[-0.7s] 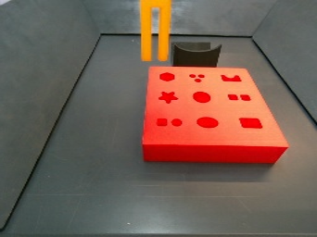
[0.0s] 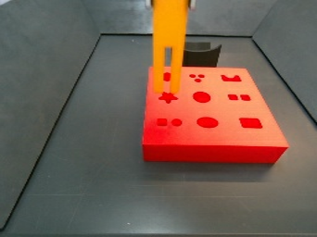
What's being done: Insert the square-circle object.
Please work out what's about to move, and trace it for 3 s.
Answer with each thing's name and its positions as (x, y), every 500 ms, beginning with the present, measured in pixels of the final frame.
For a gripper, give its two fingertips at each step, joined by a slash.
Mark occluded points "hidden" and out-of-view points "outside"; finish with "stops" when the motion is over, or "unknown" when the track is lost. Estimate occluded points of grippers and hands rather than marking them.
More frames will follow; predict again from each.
orange two-pronged peg: (169, 34) (181, 49) (182, 66) (178, 72) (176, 73) (174, 74) (180, 95)
robot gripper: (151, 8)/(190, 9) (163, 34)/(202, 36) (166, 52)/(203, 54) (163, 59)/(199, 62) (161, 60)/(197, 63) (159, 60)/(194, 63) (167, 84)/(200, 87)

